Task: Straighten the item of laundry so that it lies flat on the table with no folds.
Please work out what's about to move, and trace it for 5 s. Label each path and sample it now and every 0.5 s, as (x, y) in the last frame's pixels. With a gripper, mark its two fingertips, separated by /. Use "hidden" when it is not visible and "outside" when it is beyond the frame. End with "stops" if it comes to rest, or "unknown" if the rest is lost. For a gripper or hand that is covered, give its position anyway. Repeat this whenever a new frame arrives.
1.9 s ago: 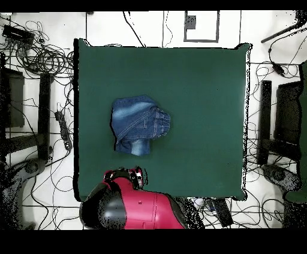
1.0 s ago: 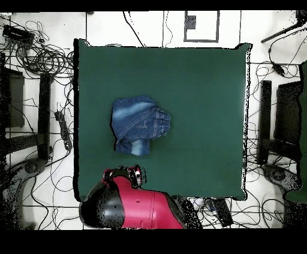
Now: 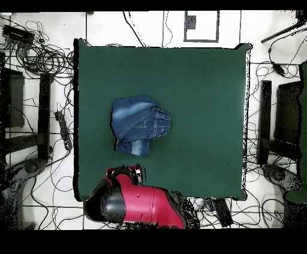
gripper: (126, 166)/(137, 166) (127, 168)/(137, 167) (128, 169)/(138, 168) (130, 170)/(140, 170) (133, 171)/(143, 170) (135, 170)/(145, 170) (135, 168)/(145, 167) (136, 160)/(146, 160) (138, 153)/(148, 152) (145, 147)/(155, 147) (153, 145)/(163, 145)

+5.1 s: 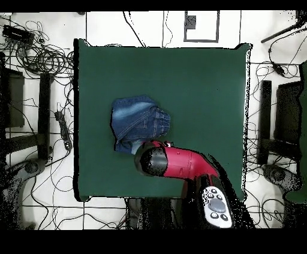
blue denim jeans: (138, 124) (138, 124) (138, 124) (138, 124) (138, 124) (138, 124) (138, 124) (138, 124) (139, 124) (142, 125) (151, 125)
gripper: (154, 145)/(163, 145) (149, 144)/(158, 143) (145, 142)/(155, 140) (146, 137)/(156, 134) (146, 132)/(155, 128) (144, 134)/(153, 131) (143, 137)/(152, 133) (147, 134)/(147, 134) (147, 134)/(147, 134) (155, 132)/(155, 132) (172, 131)/(172, 131)

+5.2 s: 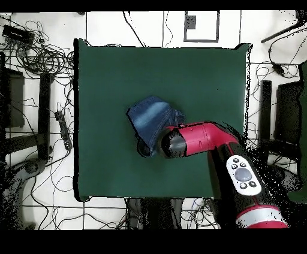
blue denim jeans: (155, 125) (157, 125) (158, 125) (163, 126) (166, 127) (169, 127) (178, 129) (189, 131) (193, 133) stops
gripper: (174, 131)/(174, 131) (174, 131)/(174, 131) (175, 131)/(175, 131) (181, 131)/(181, 131) (184, 132)/(184, 132) (185, 132)/(185, 132) (195, 135)/(195, 135) (208, 140)/(208, 140) (210, 141)/(211, 141) (207, 145)/(216, 139) (203, 144)/(211, 138)

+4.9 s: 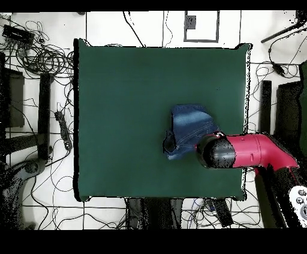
gripper: (204, 144)/(213, 138) (192, 141)/(200, 134) (181, 139)/(188, 132) (181, 136)/(188, 129) (178, 136)/(185, 130) (180, 136)/(180, 136) (177, 139)/(180, 137) (175, 141)/(182, 136) (178, 138)/(178, 137) (179, 137)/(179, 137) (177, 134)/(177, 134)

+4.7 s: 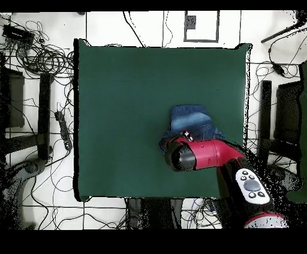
gripper: (178, 136)/(178, 136) (177, 134)/(177, 134) (179, 133)/(179, 133) (180, 132)/(180, 132) (172, 136)/(172, 136) (164, 135)/(164, 135) (164, 131)/(164, 131) (182, 128)/(182, 128) (177, 135)/(186, 132) (172, 133)/(182, 131) (168, 127)/(179, 126)

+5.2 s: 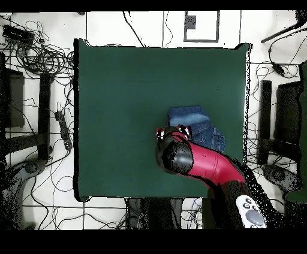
gripper: (167, 128)/(177, 127) (167, 133)/(177, 132) (167, 135)/(177, 134) (171, 137)/(181, 136) (187, 140)/(197, 140) (185, 143)/(195, 142) (178, 145)/(187, 143) (175, 145)/(184, 143) (176, 145)/(185, 143) (178, 146)/(188, 144) (177, 140)/(187, 138)

